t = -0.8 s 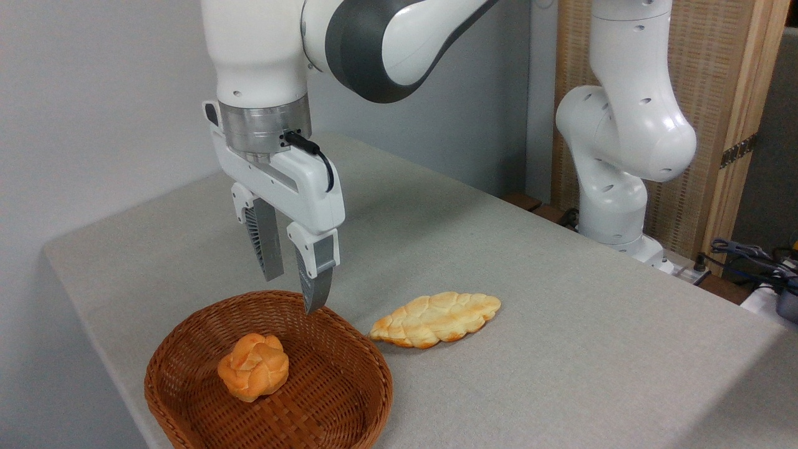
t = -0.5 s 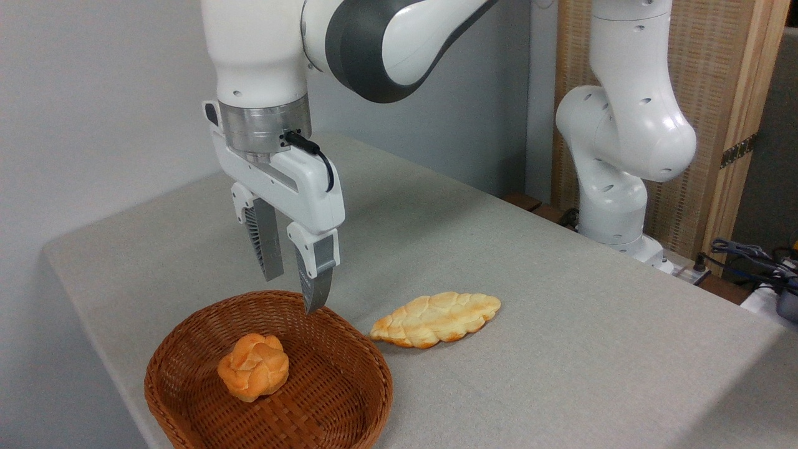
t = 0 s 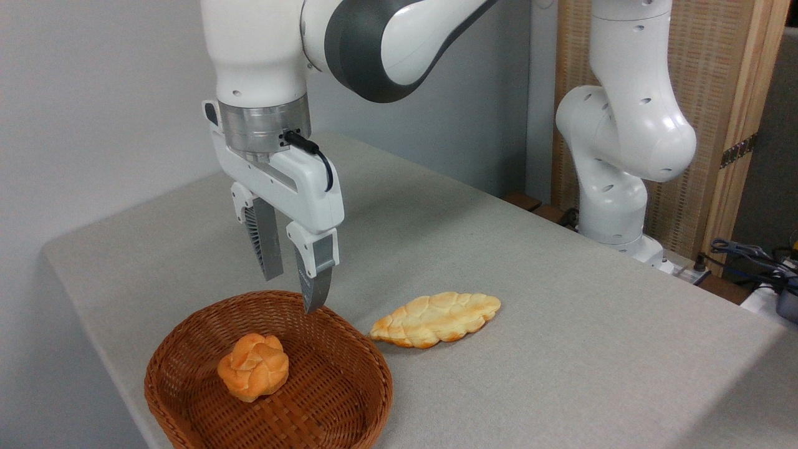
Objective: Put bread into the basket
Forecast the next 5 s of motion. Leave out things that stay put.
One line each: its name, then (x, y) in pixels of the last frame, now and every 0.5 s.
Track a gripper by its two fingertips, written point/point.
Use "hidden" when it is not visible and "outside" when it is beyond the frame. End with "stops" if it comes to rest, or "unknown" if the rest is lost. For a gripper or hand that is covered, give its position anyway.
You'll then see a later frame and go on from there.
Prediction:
long braided bread: (436, 319) (436, 319) (436, 319) (436, 319) (436, 319) (436, 319) (436, 319) (436, 319) (436, 319) (435, 319) (421, 304)
robot gripper: (311, 312)/(273, 278) (311, 312)/(273, 278) (311, 312)/(273, 278) (311, 312)/(273, 278) (332, 310)/(295, 277) (385, 315)/(354, 280) (424, 330)/(402, 293) (432, 337)/(414, 302) (431, 340)/(416, 305) (427, 335)/(416, 307) (413, 314)/(405, 293)

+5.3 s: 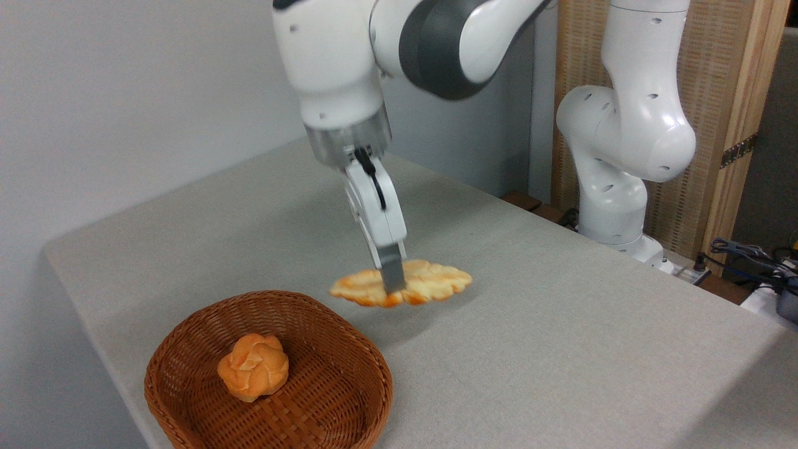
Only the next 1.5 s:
long braided bread: (401, 283) (313, 298) (280, 338) (268, 367)
robot gripper: (395, 291)/(388, 269) (311, 301)/(301, 280) (283, 347)/(265, 318) (274, 379)/(251, 345)

